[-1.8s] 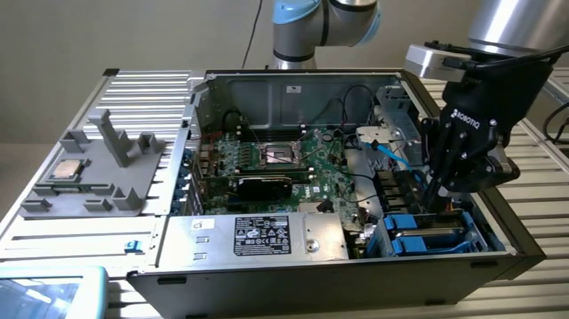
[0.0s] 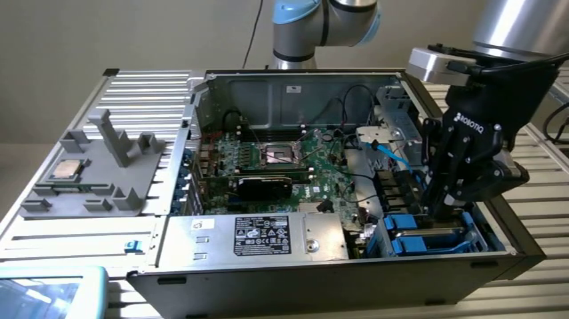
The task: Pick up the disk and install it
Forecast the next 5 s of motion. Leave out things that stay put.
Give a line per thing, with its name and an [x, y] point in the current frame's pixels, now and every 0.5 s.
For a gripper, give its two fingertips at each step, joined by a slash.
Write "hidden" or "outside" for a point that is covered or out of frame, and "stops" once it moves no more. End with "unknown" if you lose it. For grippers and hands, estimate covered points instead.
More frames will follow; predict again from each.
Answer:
blue SATA cable connector: [432, 214] [432, 214] [432, 214] [434, 213] [433, 211] [429, 207] [427, 203] stops
gripper: [432, 205]/[441, 215] [429, 203]/[437, 214] [431, 203]/[439, 214] [436, 203]/[445, 214] [434, 199]/[442, 211] [431, 193]/[438, 206] [428, 187]/[434, 200] stops

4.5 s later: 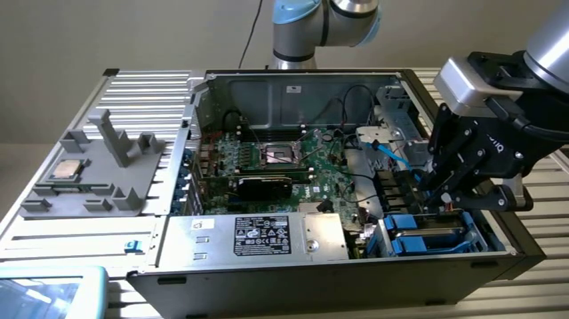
gripper: [428, 188]/[434, 201] [427, 189]/[433, 202] [428, 193]/[431, 199] [429, 193]/[431, 197] [432, 199]/[434, 203] [432, 202]/[434, 206] [432, 207]/[434, 211] [431, 208]/[433, 212] [428, 206]/[430, 210] stops

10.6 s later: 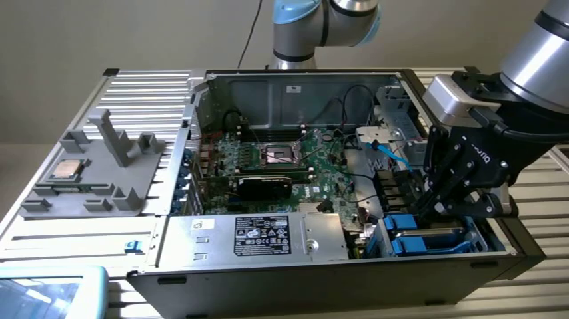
gripper: [426, 208]/[428, 212] [426, 208]/[428, 212] [425, 209]/[427, 213] [426, 210]/[428, 214] [428, 210]/[430, 214] [427, 211]/[430, 215] [427, 211]/[429, 215] [427, 210]/[430, 216] [427, 201]/[435, 215] [434, 191]/[442, 205] [438, 184]/[446, 198]

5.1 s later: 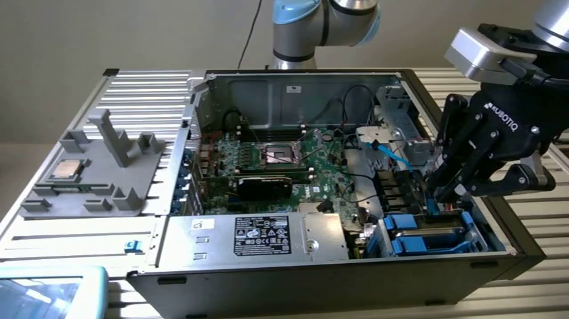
gripper: [438, 183]/[447, 197] [440, 183]/[449, 197] [440, 183]/[449, 197] [440, 183]/[449, 197] [442, 187]/[446, 193] [445, 190]/[445, 190] [446, 192]/[446, 192] [447, 193]/[448, 193] [446, 191]/[446, 192] [443, 187]/[443, 188] [440, 183]/[440, 184]

